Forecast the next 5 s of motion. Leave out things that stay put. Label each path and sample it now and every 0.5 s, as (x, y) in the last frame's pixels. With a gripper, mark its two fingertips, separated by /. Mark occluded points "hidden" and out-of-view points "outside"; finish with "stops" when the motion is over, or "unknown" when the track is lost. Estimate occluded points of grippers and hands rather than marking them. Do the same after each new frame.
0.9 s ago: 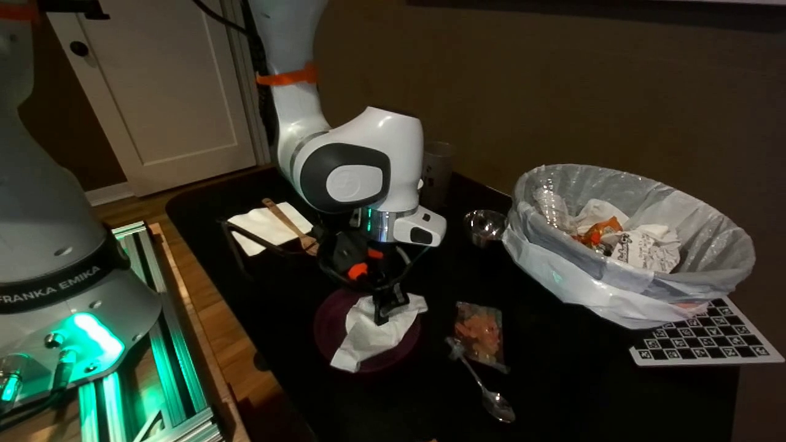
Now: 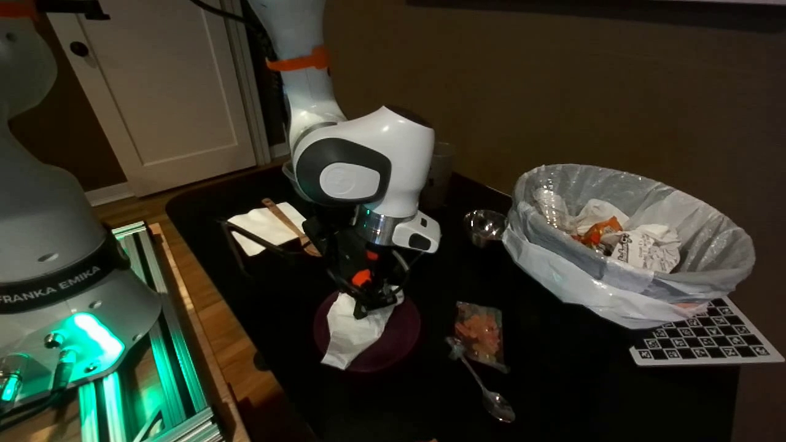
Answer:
white paper tissue: (357, 325) (364, 334) (365, 330) (360, 315) (366, 324) (368, 326) (369, 326) (372, 325) (391, 326) (430, 333) (452, 328)
gripper: (361, 314)/(361, 314) (372, 327)/(371, 327) (383, 325)/(373, 313) (405, 317)/(380, 288) (391, 312)/(370, 280) (377, 320)/(360, 286) (364, 326)/(355, 307) (369, 318)/(369, 317) (389, 310)/(389, 309) (433, 310)/(433, 309) (452, 289)/(452, 289)

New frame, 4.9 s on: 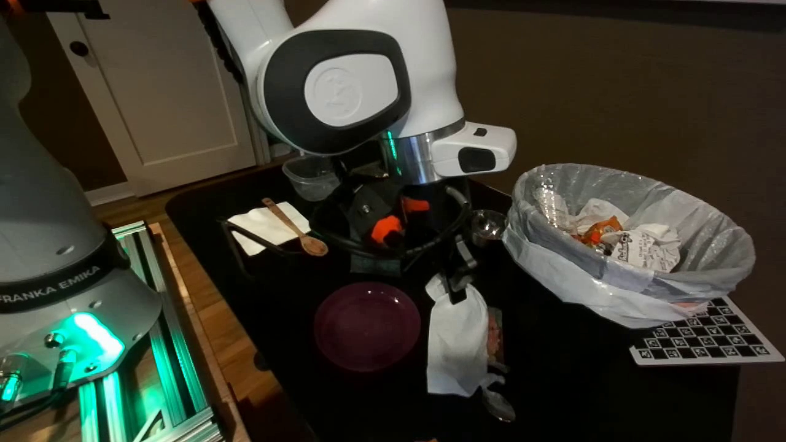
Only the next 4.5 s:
white paper tissue: (458, 339) (436, 298) (435, 274) (444, 257) (456, 275) stops
gripper: (457, 297)/(457, 297) (433, 260)/(433, 260) (435, 240)/(435, 240) (453, 231)/(452, 230) (467, 259)/(451, 241) (445, 277)/(423, 242) (420, 300)/(403, 260) (420, 268)/(398, 233) (422, 235)/(393, 205) (427, 203)/(394, 177)

